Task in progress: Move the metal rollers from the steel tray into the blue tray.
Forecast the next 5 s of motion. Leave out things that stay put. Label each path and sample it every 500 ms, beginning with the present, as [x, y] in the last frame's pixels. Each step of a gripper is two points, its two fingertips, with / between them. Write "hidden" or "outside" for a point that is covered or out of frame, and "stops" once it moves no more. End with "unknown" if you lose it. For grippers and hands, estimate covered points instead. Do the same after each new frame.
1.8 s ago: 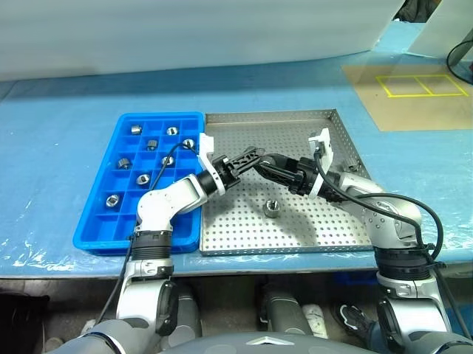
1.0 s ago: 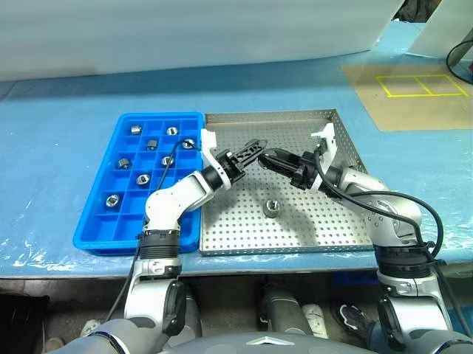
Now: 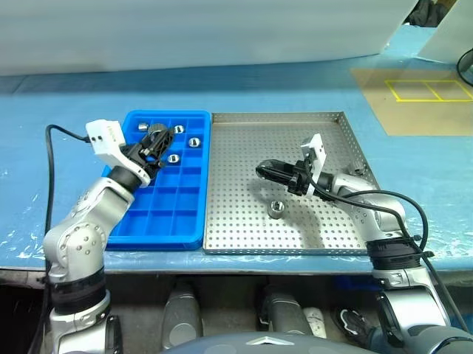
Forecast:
metal roller: [157, 132] [138, 189] [136, 213] [142, 219] [145, 217] [152, 214] [153, 213] hidden hidden hidden hidden
metal roller: [267, 166] [254, 167] [237, 165] [215, 161] [196, 171] [179, 182] [182, 189] [180, 191] hidden hidden hidden
metal roller: [276, 209] [281, 211] [284, 212] [283, 212] hidden hidden hidden [288, 212] [278, 209] [274, 207] [259, 172]
metal roller: [356, 169] [363, 173] [368, 175] [367, 174] [372, 177] [379, 181] [379, 182] [374, 179] [356, 170] [352, 168] [345, 166]
left gripper: [154, 129]/[174, 128] [129, 187]/[155, 187] [126, 203]/[156, 204] [134, 197]/[169, 201] [146, 195]/[181, 202] [154, 197]/[188, 208] [156, 194]/[191, 205] [178, 179]/[207, 195] [207, 171]/[229, 193] [219, 179]/[234, 207] [210, 176]/[228, 203]
right gripper: [256, 170]/[259, 164] [242, 172]/[246, 164] [225, 170]/[229, 163] [203, 168]/[208, 159] [185, 177]/[190, 167] [169, 188]/[174, 176] [170, 199]/[177, 175] [202, 180]/[211, 158] [245, 198]/[257, 181] [263, 210]/[272, 196] [249, 175]/[259, 165]

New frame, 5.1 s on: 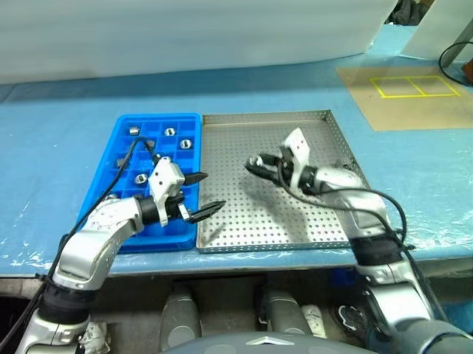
metal roller: [255, 163] [208, 151] [198, 172] [202, 176] hidden hidden hidden hidden hidden hidden [194, 175]
metal roller: [344, 165] [358, 171] [368, 176] [370, 178] hidden hidden hidden [354, 169] [355, 169] [316, 140] [239, 139]
left gripper: [208, 175]/[226, 201] [184, 186]/[208, 208] [177, 187]/[204, 208] [191, 172]/[217, 193] [218, 168]/[240, 190] [220, 171]/[241, 195] [222, 173]/[242, 199] [225, 174]/[244, 202] [228, 172]/[247, 200] [220, 164]/[242, 190] [191, 176]/[213, 198]
right gripper: [245, 166]/[255, 156] [200, 156]/[208, 145] [194, 173]/[203, 157] [229, 157]/[243, 136] [302, 155]/[324, 140] [320, 164]/[335, 148] [339, 174]/[346, 156] [347, 179]/[351, 161] [350, 175]/[352, 163] [310, 145]/[318, 133] [234, 145]/[242, 134]

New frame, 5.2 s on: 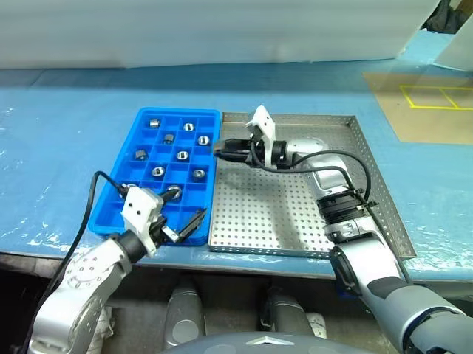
metal roller: [220, 147] [197, 198] [196, 208] [195, 218] [186, 222] [177, 223] stops
left gripper: [180, 190]/[206, 209] [166, 201]/[195, 221] [172, 188]/[201, 208] [178, 175]/[207, 195] [202, 169]/[226, 189] [216, 163]/[237, 184] [224, 159]/[244, 180] stops
right gripper: [214, 153]/[222, 142] [194, 205]/[202, 190] [197, 209]/[201, 188] [199, 212]/[201, 186] [231, 183]/[245, 161] [258, 174]/[278, 156] [271, 168]/[294, 152] [273, 165]/[297, 150] [272, 163]/[296, 147] [271, 162]/[295, 146] [270, 160]/[294, 144]

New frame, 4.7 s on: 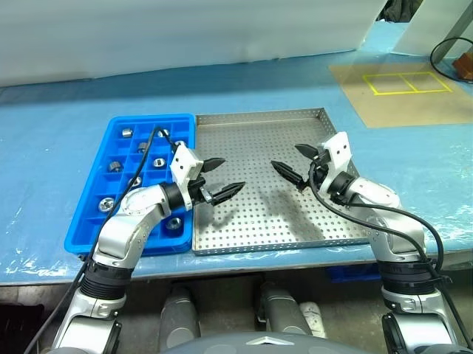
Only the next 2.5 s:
metal roller: [174, 223] [174, 223] [174, 224] [175, 224] [179, 222] [183, 221]
left gripper: [225, 159]/[245, 182] [225, 158]/[245, 181] [226, 156]/[246, 180] [220, 152]/[240, 175] [208, 150]/[231, 171] [205, 150]/[228, 171]
right gripper: [271, 161]/[294, 145] [270, 160]/[293, 144] [269, 159]/[292, 143] [266, 160]/[289, 144] [262, 162]/[283, 145] [259, 161]/[279, 144]

